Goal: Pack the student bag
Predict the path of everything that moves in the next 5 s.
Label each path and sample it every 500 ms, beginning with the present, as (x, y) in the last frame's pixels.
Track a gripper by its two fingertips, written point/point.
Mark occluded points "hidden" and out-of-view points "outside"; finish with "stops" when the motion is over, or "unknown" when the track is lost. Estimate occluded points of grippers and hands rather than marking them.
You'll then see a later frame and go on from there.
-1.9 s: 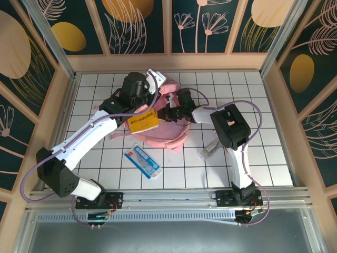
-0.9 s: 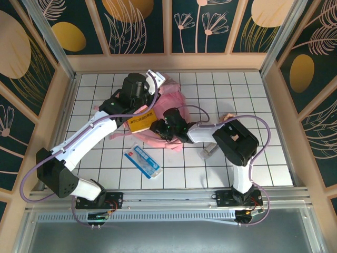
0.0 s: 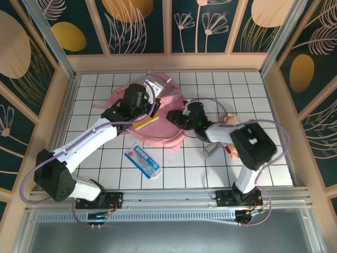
robot's left gripper: (157, 97)/(157, 97) (145, 98)/(159, 103) (114, 131)/(127, 123) (113, 133)/(125, 124) (124, 120)/(125, 120) (131, 127)/(131, 127) (133, 131)/(133, 131) (137, 132)/(137, 132) stops
robot's right gripper: (166, 116)/(169, 118) (190, 113)/(198, 115) (185, 113)/(194, 112) (180, 107)/(189, 106) (170, 130)/(179, 129) (169, 126)/(177, 126) (179, 119)/(188, 119) (153, 149)/(157, 141) (146, 139)/(148, 135) (143, 137)/(145, 133) (147, 136)/(147, 135)

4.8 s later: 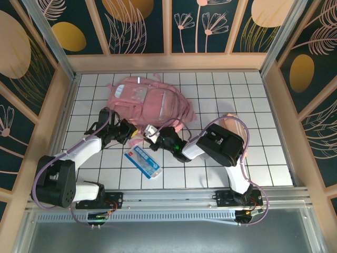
pink backpack: (148, 105) (147, 105) (146, 105) (147, 105) (142, 107) stops
robot's left gripper: (137, 130)/(137, 130) (130, 130)/(130, 129) (120, 123)/(120, 123) (120, 130)/(128, 124) (139, 142)/(146, 135) (145, 138)/(145, 138) (147, 138)/(147, 138) (148, 137)/(148, 136) (147, 135)/(147, 135) (137, 134)/(137, 134) (143, 135)/(143, 135)
robot's right gripper: (145, 134)/(145, 134) (156, 137)/(156, 137) (167, 138)/(168, 138) (163, 139)/(163, 139) (158, 142)/(158, 142) (158, 148)/(159, 146) (156, 150)/(159, 145) (156, 141)/(160, 138) (161, 141)/(161, 141) (172, 147)/(172, 147) (164, 138)/(170, 134)

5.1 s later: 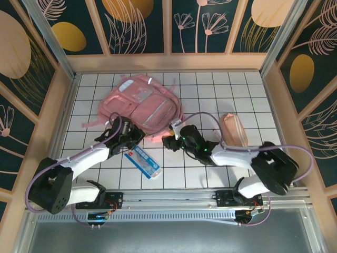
robot's left gripper: (144, 135)/(144, 135) (151, 132)/(151, 132) (153, 134)/(153, 134) (154, 134)/(154, 134) (154, 134)/(154, 134) (145, 134)/(145, 134) (130, 129)/(133, 128) (140, 140)/(149, 133) (145, 146)/(151, 140) (133, 136)/(133, 135) (118, 138)/(128, 131)
robot's right gripper: (164, 137)/(170, 133) (164, 135)/(174, 135) (158, 139)/(164, 138) (161, 138)/(168, 136) (167, 136)/(167, 136) (175, 135)/(175, 135) (173, 138)/(173, 138) (167, 141)/(167, 141) (165, 145)/(165, 145) (171, 138)/(171, 138) (169, 139)/(169, 139)

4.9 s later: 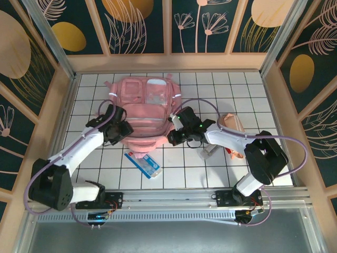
robot's left gripper: (118, 138)/(129, 131) (138, 145)/(148, 137) (138, 141)/(138, 141) (127, 138)/(127, 138) (132, 139)/(132, 139) (131, 132)/(138, 128) (131, 130)/(142, 132) (153, 125)/(166, 128) (152, 131)/(157, 131) (149, 123)/(149, 123) (141, 121)/(154, 123)
robot's right gripper: (169, 139)/(169, 139) (167, 141)/(167, 141) (170, 139)/(170, 139) (179, 128)/(179, 128) (183, 121)/(183, 121) (187, 107)/(197, 107) (180, 113)/(188, 106) (180, 120)/(186, 109) (182, 120)/(182, 108) (171, 117)/(171, 107) (169, 116)/(169, 112)

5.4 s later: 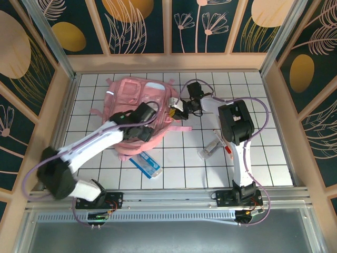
pink backpack: (139, 114) (139, 114) (139, 114) (139, 114) (140, 114) (143, 113) (146, 113) (149, 116) (153, 115) (159, 111) (164, 108)
robot's left gripper: (136, 125)/(148, 133) (136, 118)/(144, 134) (133, 123)/(137, 136) (134, 127)/(136, 133) (136, 128)/(136, 128) (140, 120)/(140, 121) (146, 116)/(146, 116) (153, 119)/(153, 119) (161, 113)/(161, 113) (171, 106)/(171, 106) (182, 95)/(182, 95)
robot's right gripper: (170, 117)/(170, 114) (169, 116)/(170, 111) (168, 116)/(169, 111) (167, 115)/(168, 113) (168, 114)/(168, 114) (172, 111)/(172, 111) (172, 122)/(172, 122) (167, 126)/(167, 126) (164, 128)/(164, 128) (167, 135)/(167, 135) (167, 132)/(167, 132)

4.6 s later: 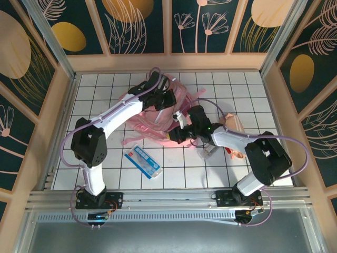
pink backpack: (161, 110) (165, 108) (169, 107) (170, 107) (171, 107) (172, 106) (169, 104) (172, 105) (170, 107) (167, 109) (165, 109)
robot's left gripper: (174, 102)/(174, 102) (183, 93)/(183, 93) (185, 91)/(185, 91) (183, 90)/(183, 90) (181, 85)/(182, 85) (189, 85)/(189, 85) (188, 85)/(188, 85) (184, 89)/(184, 89) (173, 89)/(173, 89) (167, 83)/(167, 83) (164, 79)/(164, 79)
robot's right gripper: (167, 136)/(167, 136) (166, 131)/(166, 131) (156, 126)/(156, 126) (149, 117)/(149, 117) (156, 124)/(156, 124) (160, 125)/(160, 125) (150, 119)/(151, 119) (157, 138)/(160, 136) (182, 131)/(187, 129) (190, 126)/(199, 126) (184, 141)/(193, 140)

